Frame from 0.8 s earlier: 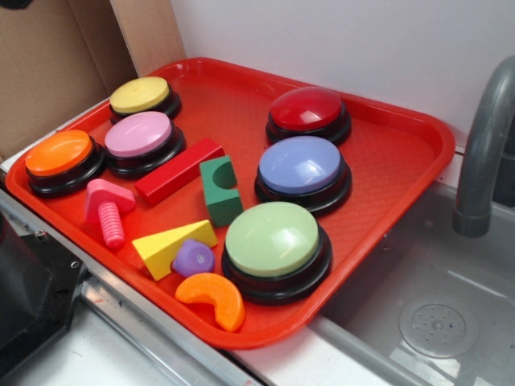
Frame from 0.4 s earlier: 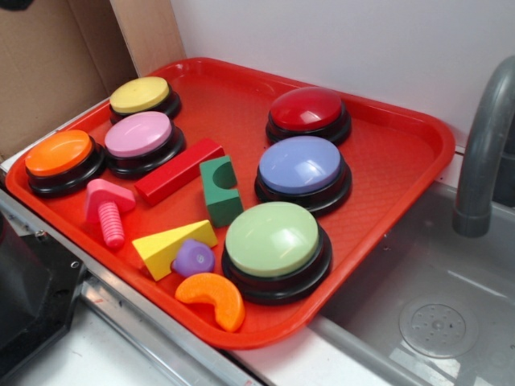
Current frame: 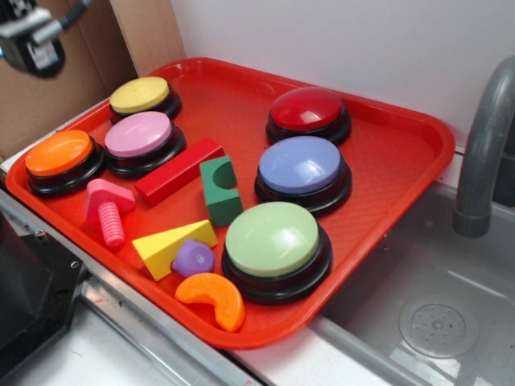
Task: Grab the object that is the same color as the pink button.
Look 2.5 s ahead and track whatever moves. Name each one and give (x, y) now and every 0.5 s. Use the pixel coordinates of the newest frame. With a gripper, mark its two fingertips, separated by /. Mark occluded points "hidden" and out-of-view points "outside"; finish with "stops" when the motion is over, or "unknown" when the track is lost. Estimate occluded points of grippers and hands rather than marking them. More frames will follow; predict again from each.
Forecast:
pink toy screw: (109, 208) (109, 208) (109, 208) (104, 203) (95, 195) (87, 187)
robot's right gripper: (12, 55)/(55, 69) (60, 131)/(104, 151) (81, 168)/(127, 190) (94, 193)/(139, 213) (109, 204)/(134, 214) (103, 191)/(126, 199)

